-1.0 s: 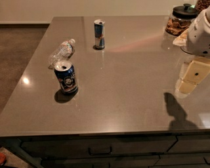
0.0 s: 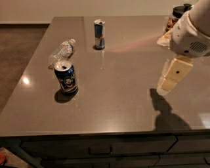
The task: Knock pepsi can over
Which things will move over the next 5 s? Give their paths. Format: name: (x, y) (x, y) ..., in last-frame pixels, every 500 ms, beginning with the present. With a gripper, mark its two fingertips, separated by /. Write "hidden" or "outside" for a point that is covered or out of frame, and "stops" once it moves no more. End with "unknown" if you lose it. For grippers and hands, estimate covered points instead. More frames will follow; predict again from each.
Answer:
blue Pepsi can: (66, 78) (66, 78) (66, 78) (66, 78) (66, 78) (66, 78) (66, 78) (66, 77) (65, 76) (79, 64) (94, 59)
robot gripper: (161, 93)/(158, 42) (139, 90)/(138, 43) (116, 88)/(118, 44) (98, 90)/(102, 50) (83, 90)/(91, 52) (73, 91)/(83, 54) (63, 91)/(73, 57) (57, 88)/(65, 62) (56, 81)/(61, 67) (71, 70)/(74, 55) (87, 65)/(88, 51)

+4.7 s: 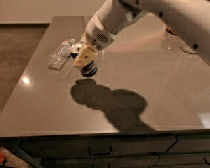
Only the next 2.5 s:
blue Pepsi can: (84, 60) (98, 58) (113, 57) (124, 57) (124, 64) (120, 71)
robot gripper: (76, 66)/(79, 52) (93, 65)/(93, 51) (109, 64)/(108, 51) (121, 66)/(118, 52) (122, 73)/(118, 59) (126, 83)/(110, 54)

